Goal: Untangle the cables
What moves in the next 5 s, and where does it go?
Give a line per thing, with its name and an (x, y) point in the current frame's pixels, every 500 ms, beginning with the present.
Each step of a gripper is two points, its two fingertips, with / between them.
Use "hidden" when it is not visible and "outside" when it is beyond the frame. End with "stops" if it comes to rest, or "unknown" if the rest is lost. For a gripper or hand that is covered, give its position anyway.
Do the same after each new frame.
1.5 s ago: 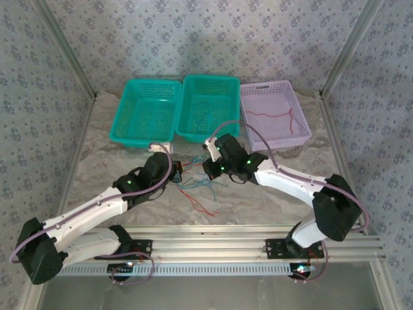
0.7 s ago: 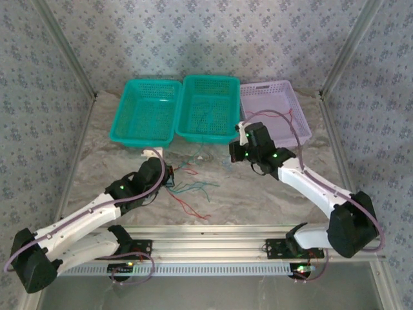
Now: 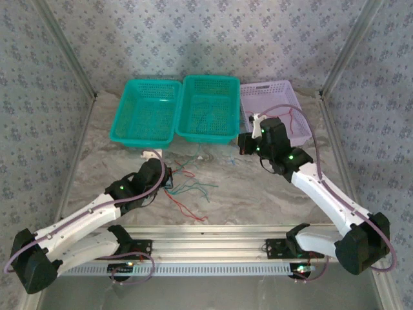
blue cable: (232, 158) (233, 146) (233, 134) (230, 131) (228, 122) (227, 114) (230, 112) (229, 110) (225, 111) (222, 115) (218, 118)
robot's right gripper: (239, 137)/(239, 137) (236, 123)/(236, 123) (234, 118)/(234, 118) (232, 116)/(232, 116) (229, 103)/(229, 103) (232, 98)/(232, 98) (234, 98)/(234, 98) (235, 95)/(235, 95) (229, 100)/(229, 100) (226, 106)/(226, 106) (225, 115)/(226, 115)

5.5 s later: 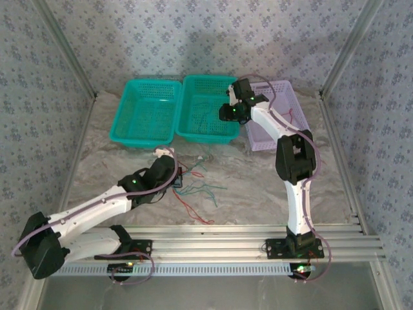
red cable: (188, 194) (193, 190) (204, 184) (207, 182) (207, 183) (206, 184) (205, 184) (202, 183) (204, 180) (210, 179) (225, 174)
red cable: (190, 194) (195, 191) (206, 184) (210, 182) (210, 182) (209, 183) (207, 183) (205, 181) (208, 177) (214, 176) (227, 172)
blue cable: (196, 187) (199, 185) (207, 179) (210, 178) (209, 178) (209, 179) (207, 178) (203, 175) (204, 172) (210, 169) (225, 165)
green cable: (196, 164) (202, 160) (214, 154) (217, 153) (216, 152) (215, 153) (213, 154) (208, 154) (208, 151) (215, 148) (233, 143)
green cable: (199, 183) (203, 179) (213, 172) (216, 171) (216, 171) (215, 172) (212, 172) (206, 172) (204, 170) (209, 169) (223, 165)
robot's left gripper: (178, 171)/(178, 171) (183, 165)/(183, 165) (198, 155)/(198, 155) (201, 157)/(201, 157) (199, 155)/(199, 155) (196, 157)/(196, 157) (197, 159)/(197, 159) (192, 156)/(192, 156) (191, 155)/(191, 155) (190, 153)/(190, 153) (175, 153)/(175, 153)
robot's right gripper: (222, 116)/(228, 116) (226, 109)/(236, 109) (215, 155)/(225, 152) (213, 167)/(223, 162) (219, 164)/(219, 164) (208, 169)/(216, 164) (196, 182)/(203, 177) (196, 183)/(203, 176) (191, 186)/(198, 180) (193, 179)/(194, 178) (226, 160)/(226, 160)

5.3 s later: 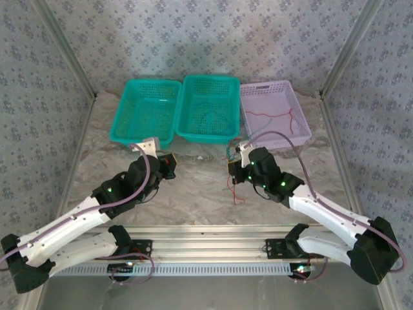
purple plastic basket: (274, 114) (274, 114) (274, 114) (274, 114) (274, 114) (274, 114) (274, 114) (274, 114) (273, 118) (271, 123) (271, 125)
red cable: (277, 117) (277, 117) (277, 117) (277, 117) (277, 117) (277, 117) (277, 117) (277, 117) (275, 120) (273, 125) (272, 127)
red cable: (234, 172) (220, 183) (217, 185) (216, 184) (215, 184) (218, 182) (227, 178) (235, 174) (238, 174) (239, 176) (243, 172)
red cable: (235, 170) (223, 181) (219, 183) (218, 182) (217, 181) (221, 180) (230, 176) (239, 173) (242, 172) (243, 174) (246, 170)
blue cable: (234, 162) (219, 169) (216, 172) (214, 171) (212, 170) (203, 165) (180, 153) (158, 140) (168, 117) (197, 99) (214, 101)
green cable: (245, 139) (223, 150) (218, 152) (217, 151) (215, 150) (220, 150) (232, 148) (244, 146) (252, 143) (256, 144) (260, 142)
green cable: (231, 163) (217, 175) (214, 180) (213, 178) (212, 178) (215, 176) (224, 173) (233, 170) (237, 168) (240, 168) (244, 164)
robot's left gripper: (172, 156)/(172, 156) (182, 159)/(199, 156) (197, 157)/(205, 152) (205, 160)/(209, 154) (205, 159)/(207, 156) (206, 156)/(206, 156) (173, 147)/(173, 147) (148, 135)/(148, 135) (162, 114)/(162, 114) (191, 80)/(191, 80) (214, 92)/(214, 92)
robot's right gripper: (229, 164)/(229, 164) (216, 178)/(216, 178) (213, 182)/(213, 182) (213, 179)/(213, 179) (210, 180)/(210, 180) (211, 179)/(211, 179) (225, 166)/(225, 166) (239, 164)/(239, 164) (239, 168)/(239, 168) (240, 166)/(240, 166) (242, 165)/(242, 165)

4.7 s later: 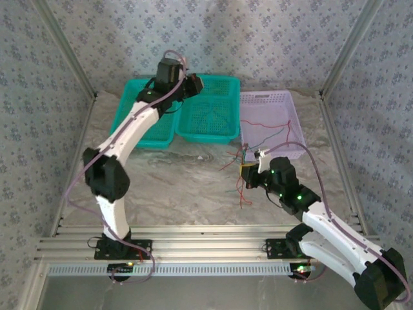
red cable: (240, 176) (245, 169) (247, 155) (245, 151) (232, 168) (214, 179) (204, 182) (205, 184) (200, 174) (192, 172) (184, 177)
red cable: (243, 174) (248, 167) (249, 154) (247, 150) (235, 167) (217, 177) (208, 180) (208, 182) (203, 173) (195, 171) (187, 175)
blue cable: (207, 94) (218, 105) stops
green cable: (257, 145) (261, 139) (266, 128) (266, 123) (246, 134) (218, 144) (202, 148) (205, 148) (194, 154) (184, 159) (179, 162)
green cable: (242, 168) (245, 162) (246, 148) (244, 144) (231, 162) (212, 174) (203, 179) (204, 180) (202, 175) (197, 176) (191, 181)
robot's left gripper: (200, 83)/(200, 83) (220, 98)/(220, 98) (219, 102)/(226, 100) (217, 90)/(233, 85) (207, 97)/(227, 94) (183, 146)/(199, 140) (190, 158)/(201, 151) (197, 156)/(200, 154) (182, 158)/(182, 158) (166, 163)/(167, 163) (154, 170)/(154, 170)
robot's right gripper: (241, 167)/(241, 167) (246, 161)/(246, 161) (255, 144)/(255, 144) (242, 143)/(242, 143) (227, 168)/(227, 168) (211, 171)/(211, 171) (199, 178)/(199, 178) (201, 182)/(201, 182) (206, 172)/(206, 172) (213, 167)/(213, 167) (252, 149)/(252, 149)

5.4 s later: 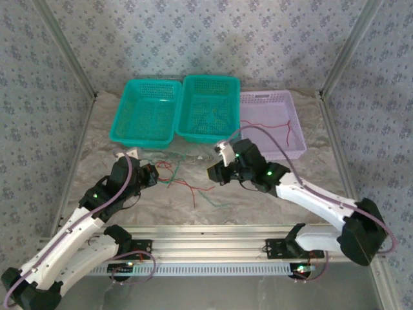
red cable: (177, 181) (186, 177) (188, 175) (187, 175) (186, 177) (184, 178) (183, 178) (186, 172) (180, 177) (172, 181) (165, 180)
red cable: (181, 178) (189, 174) (193, 172) (193, 173) (191, 176) (189, 177) (188, 176) (191, 170) (185, 175) (177, 179) (168, 178)
green cable: (174, 165) (180, 160) (178, 157) (177, 157) (177, 158) (176, 158) (174, 158) (176, 156) (188, 156) (185, 140) (156, 98)
green cable: (187, 185) (193, 176) (196, 175) (196, 176) (194, 178) (192, 179) (191, 180) (195, 175) (190, 180) (181, 183) (174, 181)
robot's left gripper: (155, 169)/(155, 169) (167, 168)/(167, 168) (166, 167)/(166, 166) (165, 166)/(165, 166) (165, 167)/(165, 167) (164, 167)/(164, 167) (162, 167)/(162, 167) (162, 166)/(162, 166) (158, 169)/(158, 169) (152, 171)/(153, 171) (145, 171)/(145, 171)
robot's right gripper: (207, 171)/(209, 170) (186, 168)/(191, 166) (181, 162)/(186, 161) (181, 162)/(187, 161) (178, 164)/(182, 163) (177, 169)/(182, 167) (176, 169)/(180, 168) (179, 168)/(179, 168) (216, 150)/(216, 150) (209, 133)/(209, 133) (161, 117)/(161, 117)

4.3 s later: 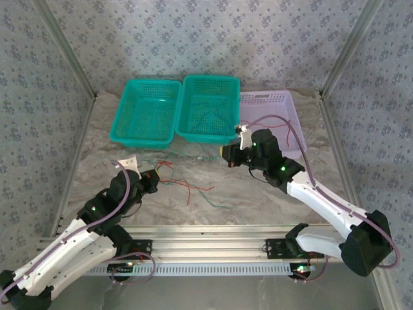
red cable: (175, 181) (167, 180) (165, 180) (165, 180) (165, 179) (168, 176) (175, 172) (180, 172) (182, 173) (182, 174) (187, 171)
red cable: (180, 179) (172, 178) (168, 177) (168, 177) (168, 176) (172, 174) (179, 169) (184, 169) (185, 171) (186, 172) (192, 170)
green cable: (197, 156) (167, 114) (157, 102) (159, 110) (161, 117) stops
green cable: (185, 184) (177, 182) (174, 181) (174, 180) (174, 180) (177, 178) (183, 174) (187, 174) (185, 174) (183, 172) (187, 170)
robot's left gripper: (156, 171)/(156, 171) (147, 170)/(147, 170) (145, 171)/(145, 171) (145, 170)/(145, 170) (145, 171)/(145, 171) (146, 168)/(146, 168) (154, 165)/(155, 165) (160, 165)/(160, 165) (162, 165)/(162, 165) (162, 167)/(162, 166) (165, 169)/(165, 169)
robot's right gripper: (221, 149)/(221, 149) (178, 116)/(178, 116) (161, 128)/(161, 128) (161, 130)/(164, 130) (160, 125)/(166, 126) (175, 120)/(183, 117) (185, 179)/(192, 175) (186, 174)/(194, 169) (182, 176)/(186, 174) (192, 165)/(192, 165) (191, 166)/(198, 162)

